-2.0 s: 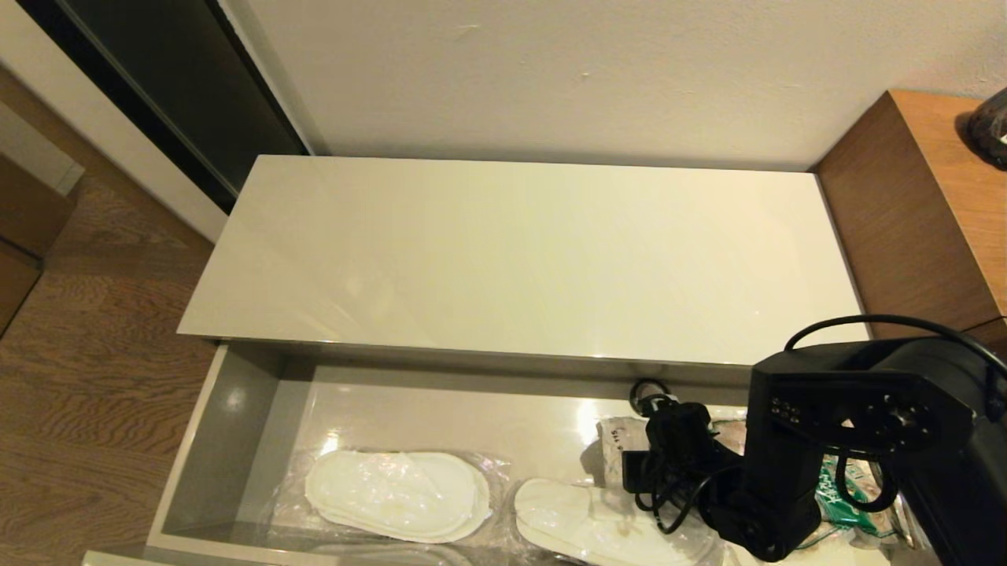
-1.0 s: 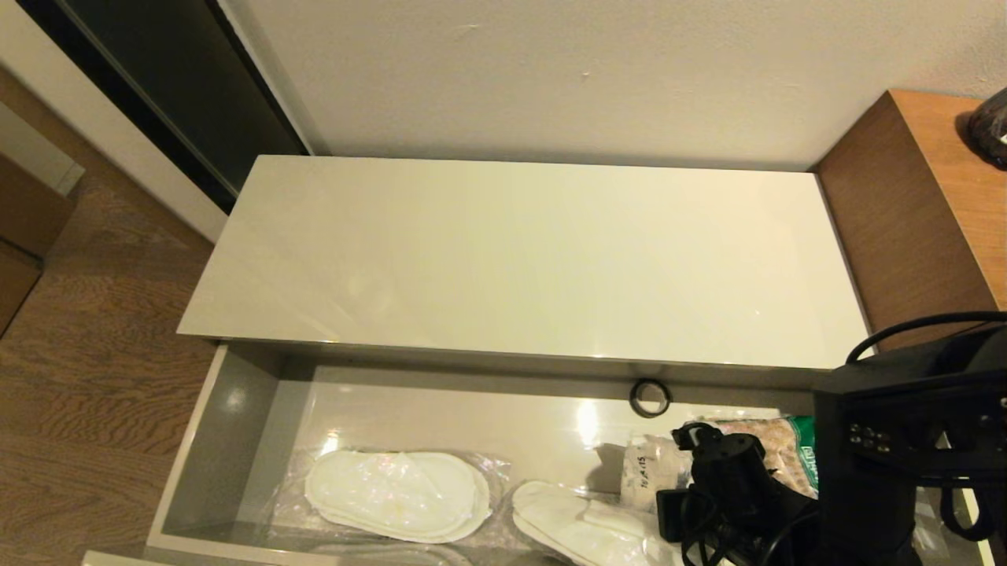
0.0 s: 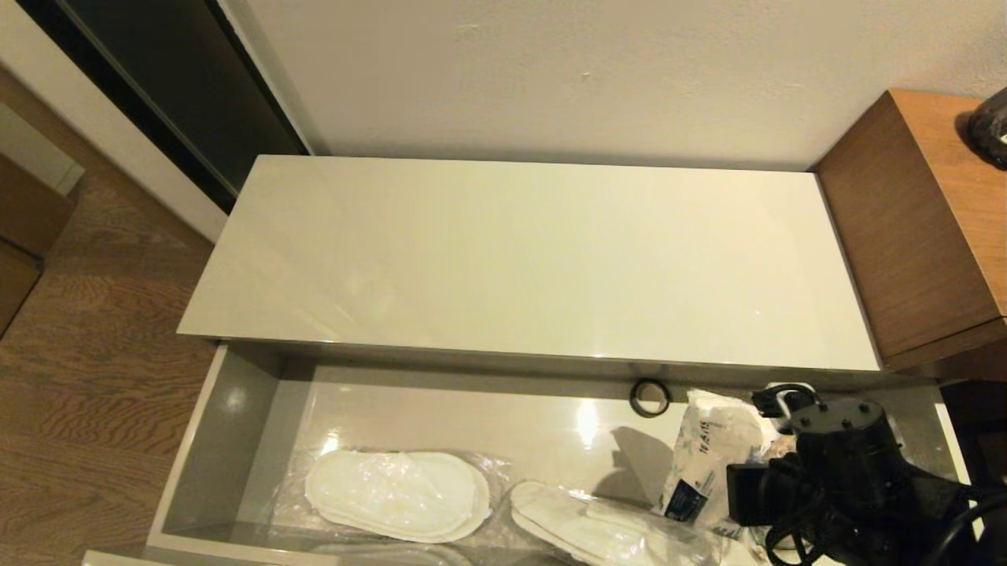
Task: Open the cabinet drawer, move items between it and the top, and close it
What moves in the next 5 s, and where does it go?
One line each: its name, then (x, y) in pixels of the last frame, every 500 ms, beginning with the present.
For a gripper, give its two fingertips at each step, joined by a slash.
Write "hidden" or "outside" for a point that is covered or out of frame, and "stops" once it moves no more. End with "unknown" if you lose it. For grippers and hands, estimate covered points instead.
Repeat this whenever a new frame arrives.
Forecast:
white packet with blue label: (725, 465) (745, 429) (757, 356) (759, 314) (757, 305) (754, 297) stops
robot's right gripper: (720, 471)/(731, 470) (751, 433)/(763, 433) (762, 361)/(773, 362) (776, 259)/(787, 264) (763, 300)/(772, 303) (761, 284)/(769, 288) (767, 261)/(800, 278) (759, 244)/(819, 276) (836, 282)/(920, 318) outside outside

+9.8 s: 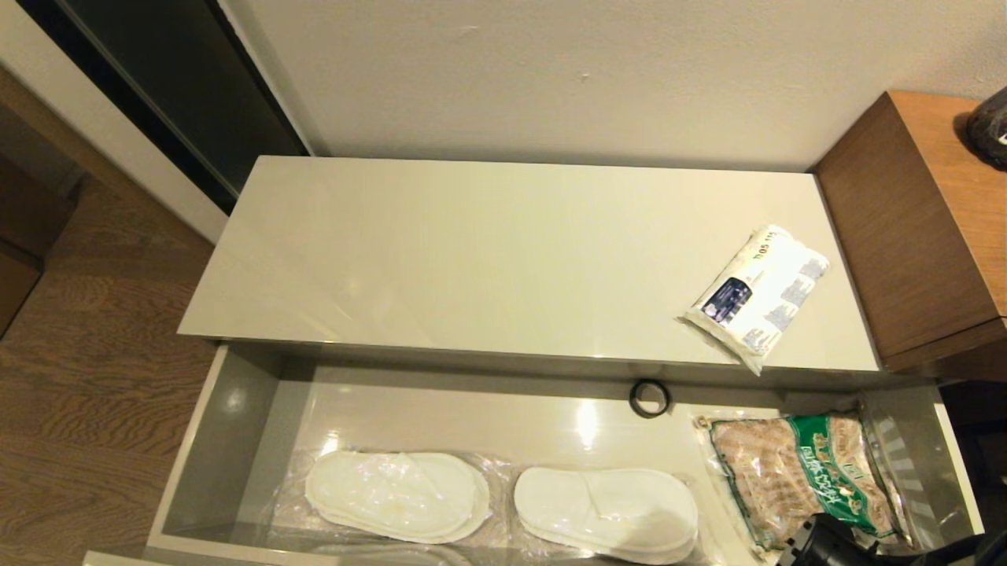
glossy cabinet drawer: (562, 472) (562, 472) (562, 472) (562, 446) (562, 399) (562, 359) (562, 353) (562, 346) stops
wrapped white slippers: (606, 513) (606, 513) (606, 513) (605, 475) (602, 410) (599, 358) hidden hidden hidden hidden hidden
robot's right gripper: outside outside outside outside (788, 485)/(791, 486) (826, 442)/(829, 443) (1005, 469)/outside outside stops

